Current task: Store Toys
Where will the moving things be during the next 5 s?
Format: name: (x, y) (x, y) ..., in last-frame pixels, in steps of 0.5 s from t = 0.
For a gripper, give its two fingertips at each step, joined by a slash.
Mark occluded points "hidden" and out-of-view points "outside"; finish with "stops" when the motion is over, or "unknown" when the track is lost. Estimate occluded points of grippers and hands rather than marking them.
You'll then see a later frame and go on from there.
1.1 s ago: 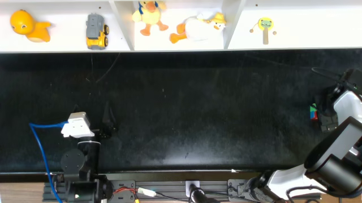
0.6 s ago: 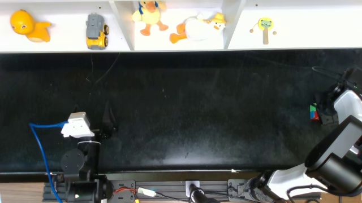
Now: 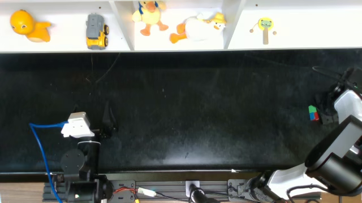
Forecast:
multicolored puzzle cube: (318, 112) (317, 113) hidden (345, 45) (338, 38) (322, 28) (317, 20) (312, 25) (312, 28) stops
right gripper: (313, 106)/(328, 111) (321, 98)/(334, 105) (337, 82)/(352, 85) (340, 45)/(357, 45) (330, 29)/(349, 28) (313, 20)/(332, 17) (307, 12)/(326, 8) (304, 16)/(322, 14) (297, 20)/(327, 16) (298, 32)/(330, 24) (304, 49)/(333, 42)

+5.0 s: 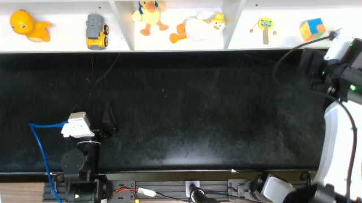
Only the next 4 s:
right gripper: (304, 49)/(333, 42) (260, 75)/(290, 67) (240, 100)/(273, 94) (245, 87)/(279, 81) (240, 104)/(275, 96) (244, 100)/(275, 101) stops

